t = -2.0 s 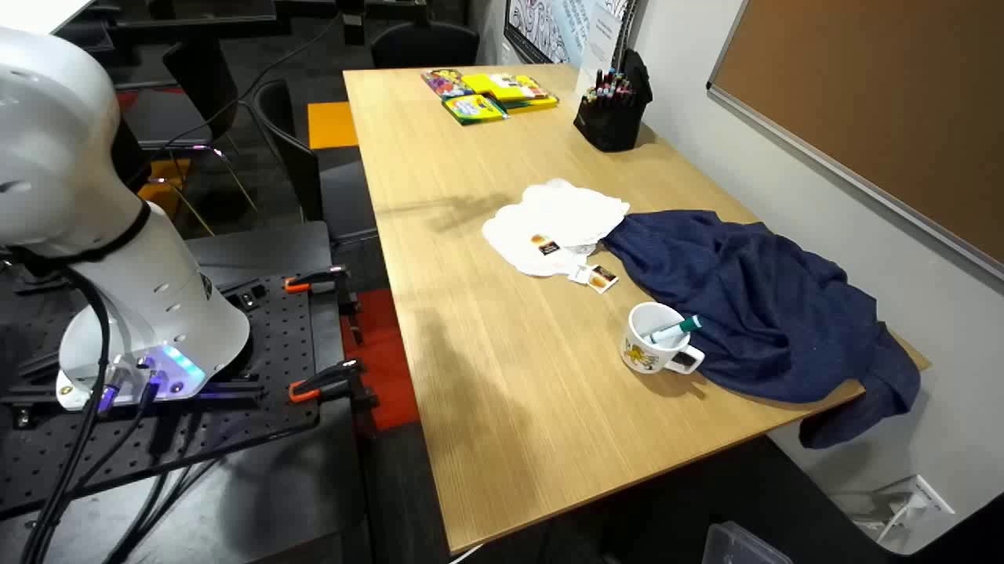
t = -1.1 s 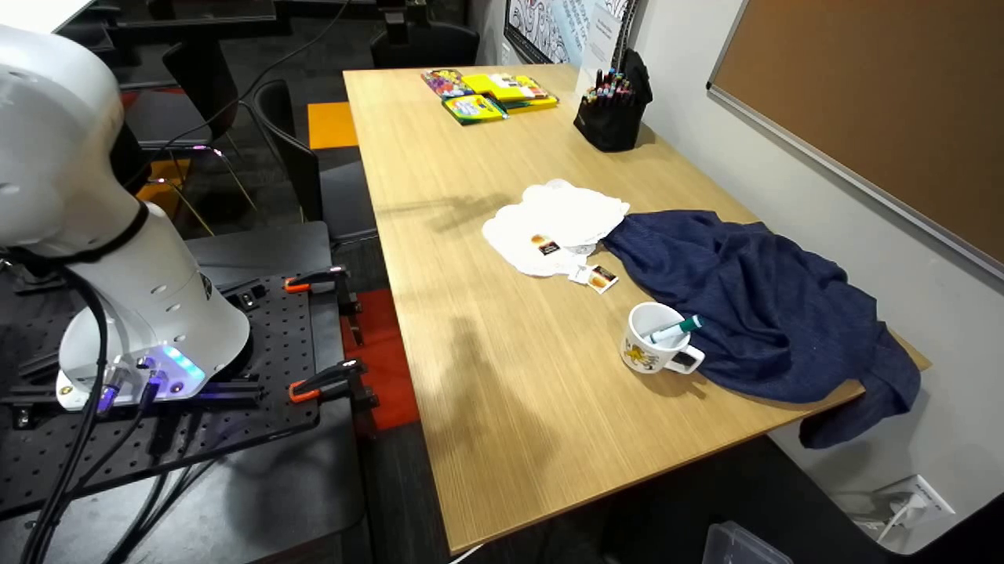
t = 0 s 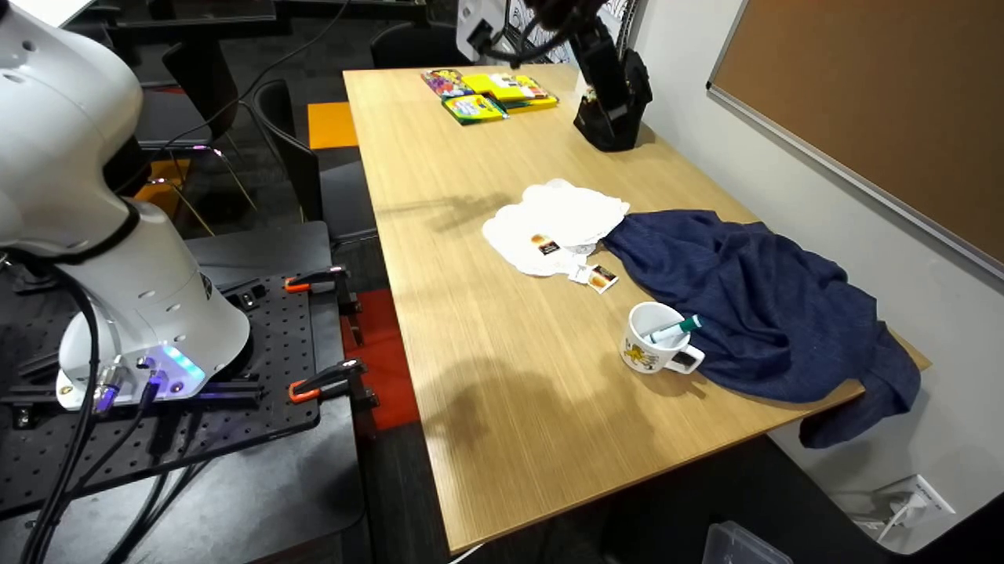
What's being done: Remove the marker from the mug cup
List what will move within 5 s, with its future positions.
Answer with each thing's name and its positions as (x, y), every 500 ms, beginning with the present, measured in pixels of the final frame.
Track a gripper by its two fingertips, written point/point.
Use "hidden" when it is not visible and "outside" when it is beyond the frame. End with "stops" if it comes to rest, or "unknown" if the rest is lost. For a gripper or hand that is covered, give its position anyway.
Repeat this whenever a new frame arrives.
gripper: (627, 128)/(607, 93) (648, 212)/(630, 171) (646, 233)/(629, 191) (678, 228)/(656, 184) (676, 263)/(658, 217) (665, 298)/(649, 254) (657, 317)/(644, 277) (654, 324)/(646, 293) (657, 331)/(650, 306) (669, 337)/(663, 314) (673, 340)/(667, 319)

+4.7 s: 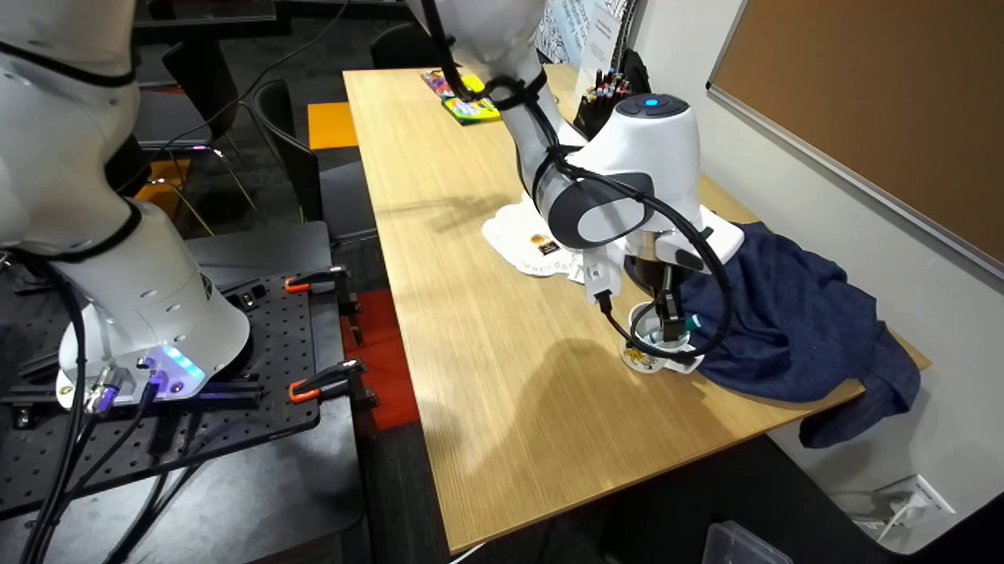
green and white marker: (668, 331) (668, 331) (668, 331) (670, 327) (676, 304) (649, 236) (572, 190) (544, 217) (539, 270) (534, 306) (533, 322)
gripper: (672, 338)/(666, 316) (672, 342)/(666, 322) (672, 344)/(666, 326) (671, 336)/(668, 327) (688, 311)/(684, 302) (657, 235)/(651, 227) (584, 181)/(577, 175) (556, 211)/(550, 205) (550, 269)/(545, 261) (543, 308)/(539, 299) (540, 324)/(537, 315)

